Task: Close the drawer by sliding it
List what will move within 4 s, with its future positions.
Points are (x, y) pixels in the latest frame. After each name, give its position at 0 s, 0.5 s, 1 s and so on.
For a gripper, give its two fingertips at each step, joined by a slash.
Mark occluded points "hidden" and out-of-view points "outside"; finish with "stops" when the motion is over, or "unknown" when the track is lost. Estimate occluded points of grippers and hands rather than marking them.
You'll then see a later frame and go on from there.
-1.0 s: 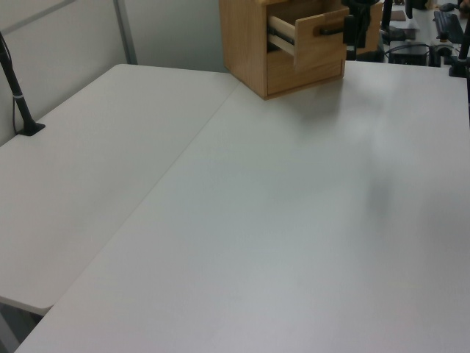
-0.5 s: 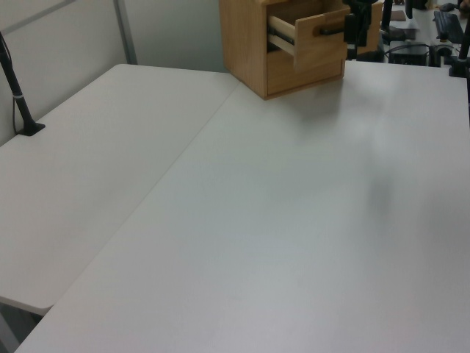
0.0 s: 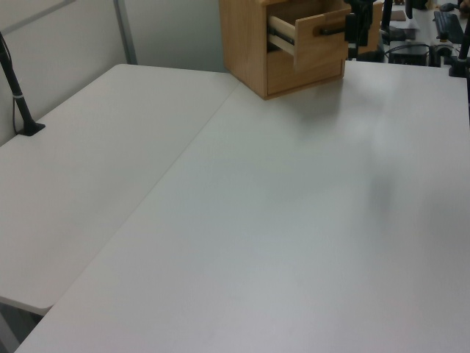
wooden drawer with black handle: (324, 29) (324, 29) (324, 29) (323, 28) (314, 25) (302, 19) (296, 16) stops
gripper: (363, 46)/(354, 58) (368, 53)/(365, 57) (360, 46)/(358, 46) (348, 50)/(347, 50) (328, 42)/(327, 42) (310, 33)/(310, 33) (306, 27)/(305, 27) (306, 26)/(305, 26) (321, 28)/(317, 29)

